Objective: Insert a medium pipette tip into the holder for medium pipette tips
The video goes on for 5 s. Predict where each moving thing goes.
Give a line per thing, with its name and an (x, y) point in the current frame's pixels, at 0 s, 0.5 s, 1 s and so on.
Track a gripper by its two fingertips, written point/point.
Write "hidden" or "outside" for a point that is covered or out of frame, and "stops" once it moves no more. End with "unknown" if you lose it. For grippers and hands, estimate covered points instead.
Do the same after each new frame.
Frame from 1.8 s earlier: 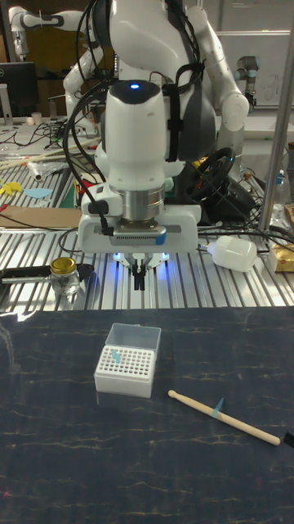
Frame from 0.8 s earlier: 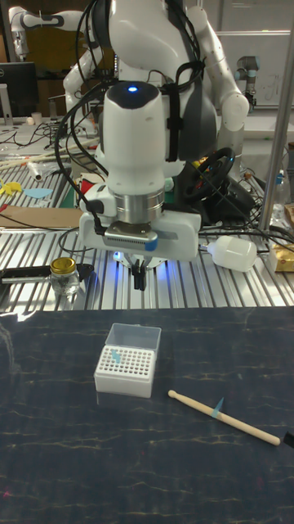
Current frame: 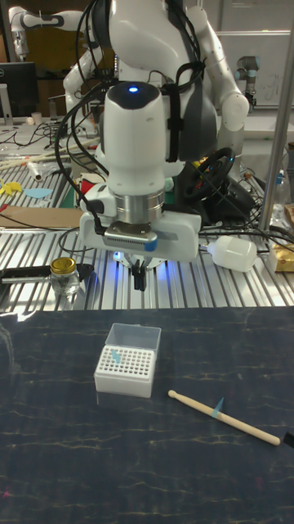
robot gripper with black fingers: (137, 289)/(143, 290) (136, 289)/(142, 290) (137, 289)/(143, 290) (138, 289)/(143, 290) (140, 291)/(146, 293) (149, 305)/(155, 306) (158, 318)/(164, 320) (166, 328)/(171, 330) (172, 335)/(178, 337) (175, 338)/(180, 340) (176, 338)/(181, 340)

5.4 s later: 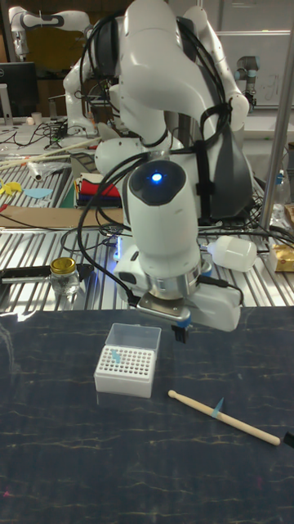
robot gripper with black fingers: (178, 340)/(184, 342) (186, 353)/(192, 355) (196, 369)/(202, 371) (205, 384)/(211, 385) (209, 393)/(215, 395) (213, 402)/(219, 404) (213, 406)/(219, 408) (213, 407)/(219, 409) (213, 406)/(219, 408) stops

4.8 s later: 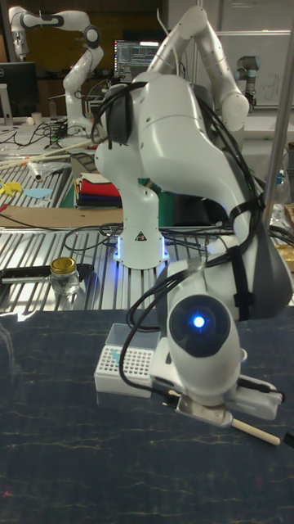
robot gripper with black fingers: (212, 405)/(218, 407) (210, 405)/(218, 408) (209, 407)/(219, 411) (208, 409)/(222, 414) stops

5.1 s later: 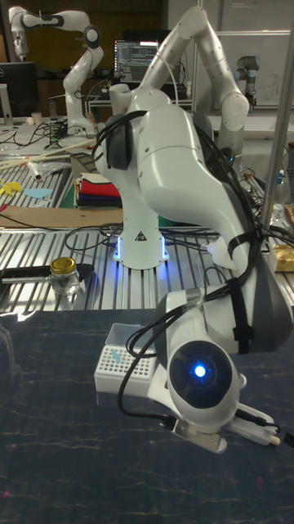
robot gripper with black fingers: (206, 409)/(223, 416) (206, 409)/(223, 416) (207, 409)/(223, 417) (207, 410)/(223, 417) (208, 410)/(222, 417) (210, 411)/(221, 416) (211, 412)/(220, 416) (211, 412)/(220, 416) (211, 412)/(219, 415) (211, 409)/(219, 412) (210, 403)/(218, 407)

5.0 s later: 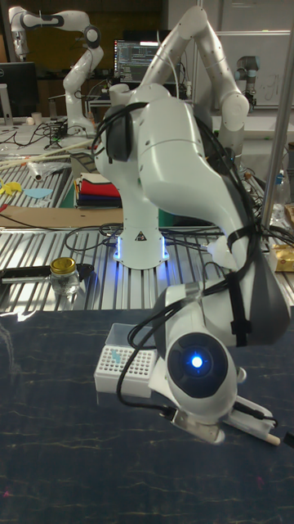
translucent blue pipette tip: hidden hidden hidden hidden hidden hidden (185, 407) (185, 408) (177, 394) (166, 383) (155, 373)
robot gripper with black fingers: (210, 403)/(218, 407) (203, 402)/(211, 405) (197, 401)/(205, 404) (191, 401)/(200, 404) (186, 403)/(195, 405) (183, 407)/(192, 408) (180, 410)/(189, 411) (181, 413)/(189, 414) (172, 398)/(181, 399) (161, 387)/(170, 388) (151, 377)/(159, 378)

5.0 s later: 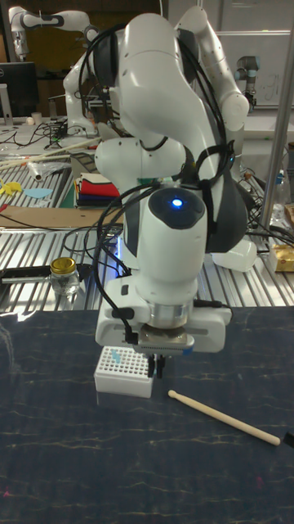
translucent blue pipette tip: (155, 373) (147, 369) (140, 366) (139, 365) (137, 365) (137, 365) (137, 365) (138, 365) (138, 365) stops
robot gripper with black fingers: (151, 377)/(159, 378) (143, 373)/(151, 373) (136, 370)/(144, 370) (134, 369)/(143, 369) (132, 368)/(141, 369) (132, 368)/(140, 368) (133, 368)/(141, 368) stops

